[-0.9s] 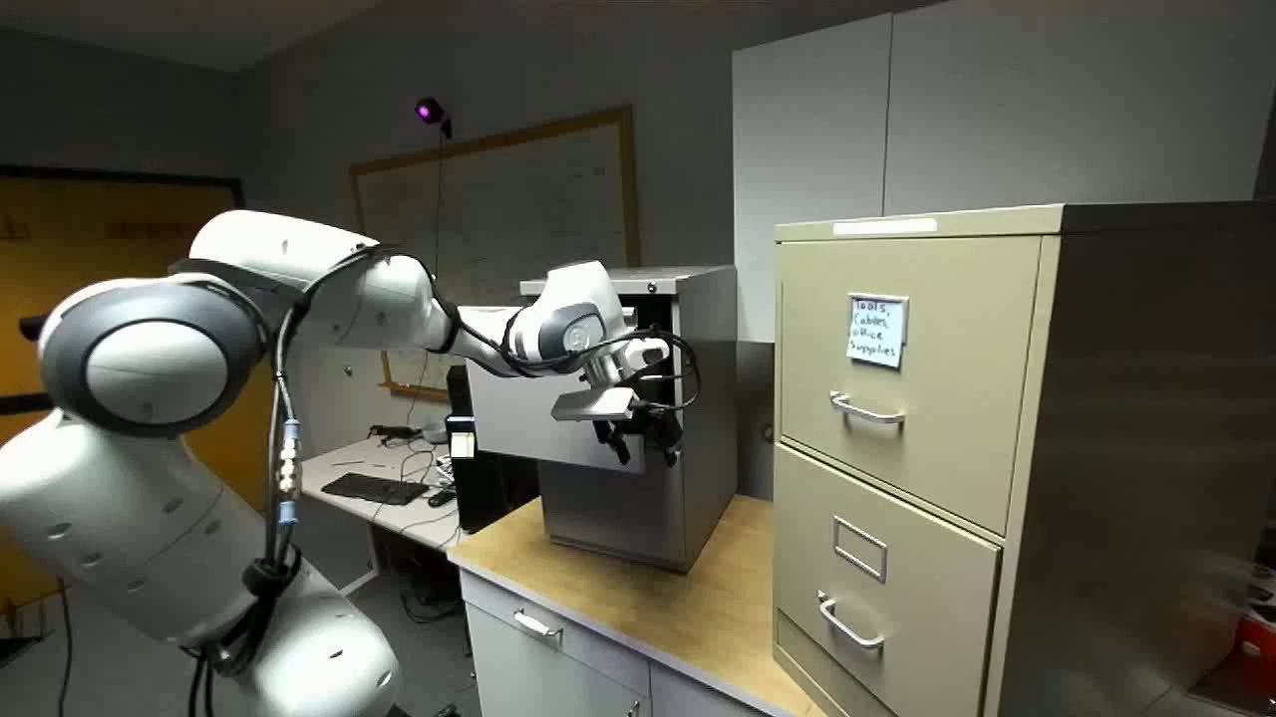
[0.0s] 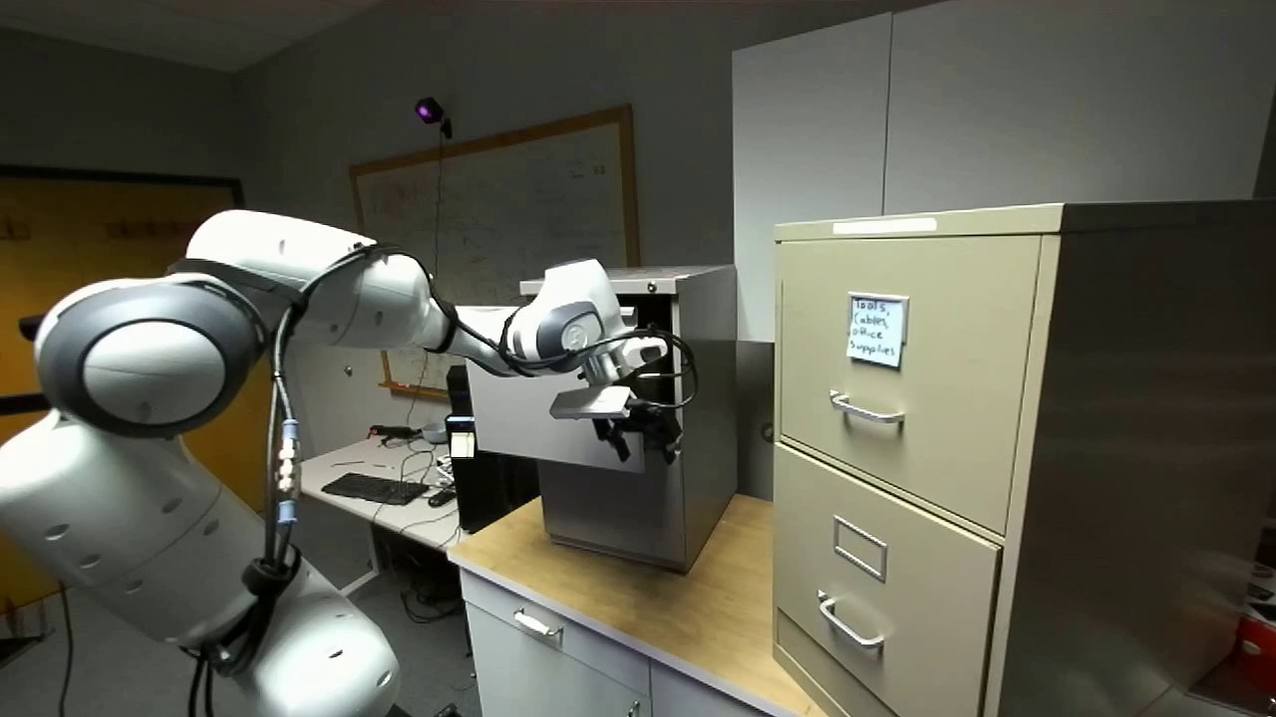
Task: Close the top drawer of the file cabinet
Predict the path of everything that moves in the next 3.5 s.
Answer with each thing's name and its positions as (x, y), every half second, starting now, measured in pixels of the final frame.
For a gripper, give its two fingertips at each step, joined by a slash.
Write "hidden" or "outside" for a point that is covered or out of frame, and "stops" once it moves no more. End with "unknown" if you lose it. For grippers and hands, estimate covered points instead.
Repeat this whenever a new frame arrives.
gray cabinet drawer: (566, 384) (566, 384) (566, 384) (570, 383) (572, 381) (580, 377) (591, 372) (598, 368)
gripper: (671, 459)/(629, 458) (642, 437)/(612, 438) (606, 381)/(600, 382) (585, 336)/(585, 336) (566, 314)/(566, 314) (582, 310)/(582, 310) (603, 301)/(602, 301) (611, 293)/(610, 293)

